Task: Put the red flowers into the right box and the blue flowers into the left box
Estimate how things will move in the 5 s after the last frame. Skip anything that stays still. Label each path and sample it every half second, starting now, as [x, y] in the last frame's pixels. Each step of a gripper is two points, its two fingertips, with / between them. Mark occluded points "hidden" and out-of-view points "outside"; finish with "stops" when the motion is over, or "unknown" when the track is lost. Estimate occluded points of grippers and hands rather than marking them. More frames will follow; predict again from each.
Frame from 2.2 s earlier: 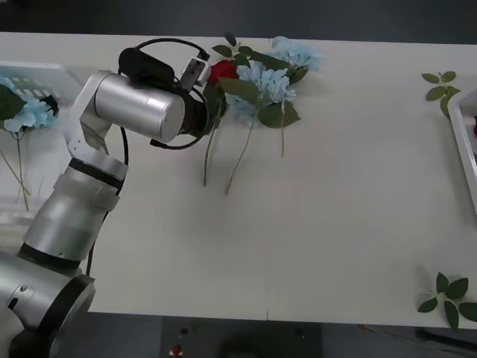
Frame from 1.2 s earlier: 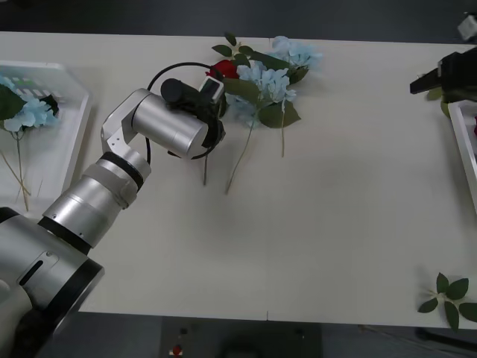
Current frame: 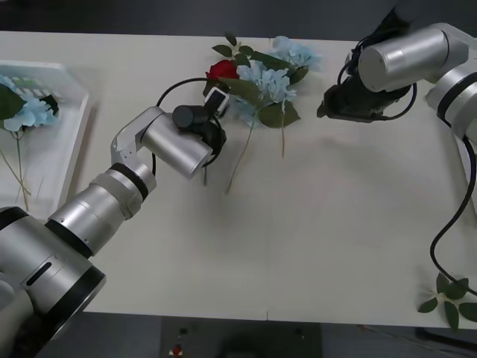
red rose: [216, 112] [213, 112] [213, 106] [202, 86] [180, 55] [160, 39] [199, 41] [206, 41] [207, 42] [224, 42] [259, 43]
robot's left gripper: [219, 135]/[200, 123] [209, 129]/[209, 129] [211, 131]/[210, 131] [200, 100]/[199, 100] [165, 76]/[164, 76] [170, 22]/[170, 22] [212, 24]/[212, 24] [215, 23]/[215, 22] [216, 23]/[215, 23] [227, 38]/[227, 37] [265, 46]/[264, 46]
robot's right gripper: [321, 113]/[355, 118] [287, 108]/[321, 112] [281, 108]/[315, 112] [280, 106]/[314, 109] [281, 102]/[315, 106] [303, 101]/[338, 105] [311, 105]/[345, 112] [383, 55]/[419, 57] [390, 95]/[398, 80] [306, 120]/[319, 116] [251, 123]/[271, 121]

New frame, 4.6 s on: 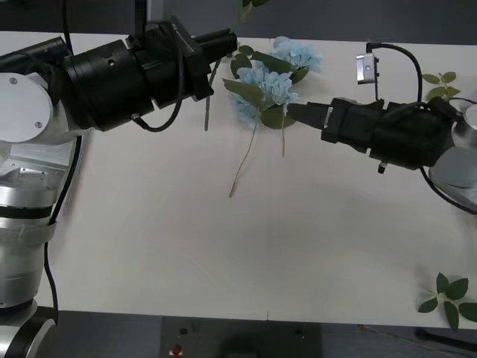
red rose: [229, 42] [267, 43] [273, 44] [279, 45] [303, 43] [327, 42] [341, 41] hidden hidden hidden hidden
robot's left gripper: [233, 36]/[233, 36] [265, 46]/[265, 46] [278, 52]/[278, 51] [278, 52]/[278, 51] [285, 54]/[277, 46] [301, 69]/[263, 32] [299, 66]/[261, 31] [226, 100]/[197, 69] [178, 139]/[147, 112] [230, 137]/[197, 111] [242, 135]/[210, 110]
robot's right gripper: [289, 108]/[304, 107] [247, 127]/[267, 124] [233, 122]/[253, 122] [238, 116]/[251, 117] [244, 102]/[245, 102] [248, 99]/[248, 99] [366, 74]/[367, 74] outside outside outside outside

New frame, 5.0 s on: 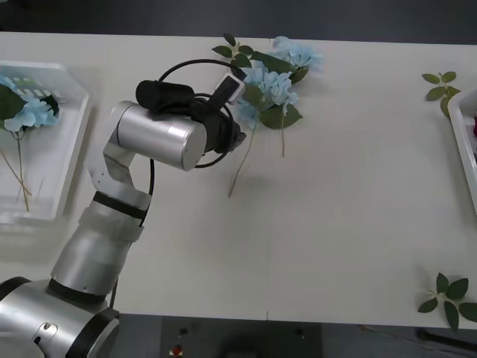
large blue hydrangea: [261, 117] [261, 117] [261, 117] [261, 117] [261, 117] [268, 118] [262, 119] [263, 119] [263, 119] [264, 121] [235, 99]
small blue hydrangea: [287, 84] [287, 84] [287, 84] [287, 84] [287, 84] [297, 87] stops
robot's left gripper: [242, 135]/[210, 110] [267, 125]/[237, 101] [276, 139]/[247, 115] [274, 144]/[246, 120] [264, 135]/[249, 121] [257, 130]/[257, 130] [251, 131]/[251, 131] [258, 148]/[235, 128] [253, 143]/[243, 135] [249, 139]/[249, 139] [232, 128]/[232, 128]
robot's right gripper: outside outside outside outside [420, 138]/[454, 132] [390, 133]/[422, 127] [385, 136]/[417, 131] [385, 139]/[416, 133] [385, 139]/[416, 133] [385, 139]/[416, 133] [372, 113]/[401, 111]

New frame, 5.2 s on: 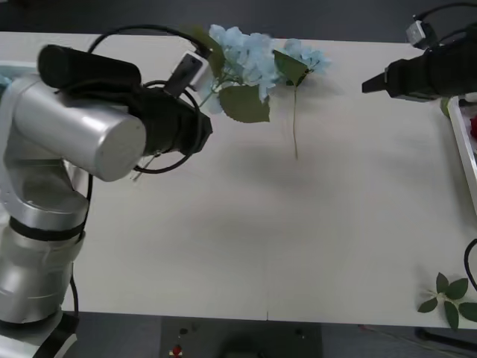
large blue hydrangea: [220, 88] [112, 61] [39, 61] [6, 89] [10, 84] [14, 87] [17, 89] [30, 106] [41, 131] [41, 135] [41, 138]
small blue hydrangea: [296, 87] [296, 87] [296, 87] [296, 87] [294, 85] [288, 78] [283, 72] [302, 42] [337, 15] [328, 16] [273, 28]
robot's left gripper: [194, 119]/[194, 118] [90, 95]/[89, 95] outside outside outside outside outside [14, 116]/outside outside outside [12, 108]/outside
robot's right gripper: [365, 86]/[395, 92] [318, 80]/[351, 87] [283, 100]/[317, 104] [268, 109]/[302, 109] [266, 107]/[300, 106] [276, 118]/[291, 116] [283, 115]/[284, 115] [288, 52]/[289, 52] outside [327, 14]/[327, 14] [300, 23]/[301, 23]

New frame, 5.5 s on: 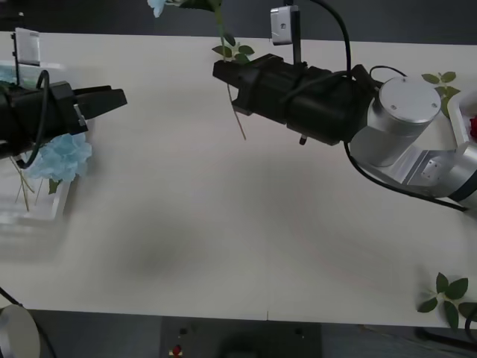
small blue hydrangea: [218, 41] [199, 44] [200, 41] [200, 40] [199, 40] [196, 34] [194, 34] [183, 36] [142, 38] [76, 34] hidden
robot's left gripper: [122, 95]/[112, 90] [173, 95]/[163, 87] [201, 115]/[191, 107] [222, 116]/[211, 107] [227, 108]/[220, 104] [223, 106]/[223, 106] [223, 106]/[223, 106] [216, 105]/[216, 105] [180, 95]/[180, 95] [91, 84]/[91, 84] outside
robot's right gripper: [214, 65]/[214, 65] [193, 71]/[193, 71] [195, 62]/[196, 62] [196, 62]/[196, 62] [194, 62]/[194, 62] [190, 61]/[190, 61] [176, 62]/[202, 60] [170, 68]/[207, 63] [220, 16]/[245, 15] [353, 50]/[349, 26] [372, 130]/[366, 92]

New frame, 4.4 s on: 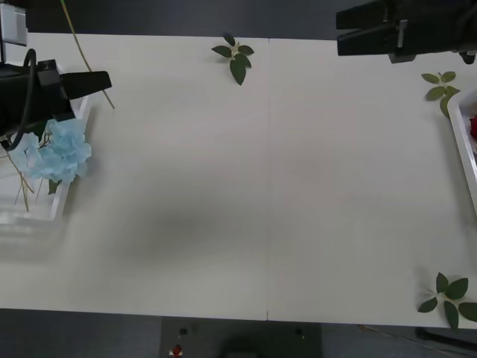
small blue hydrangea: [76, 34] hidden hidden hidden hidden [4, 171] hidden hidden hidden hidden hidden
robot's left gripper: [109, 77]/[109, 77] outside outside outside outside outside outside [1, 141]/outside outside [54, 95]/[49, 88] [138, 156]/[129, 134]
robot's right gripper: [335, 39]/[334, 18] [369, 120]/[361, 81] [378, 144]/[371, 107] [387, 155]/[380, 118] stops

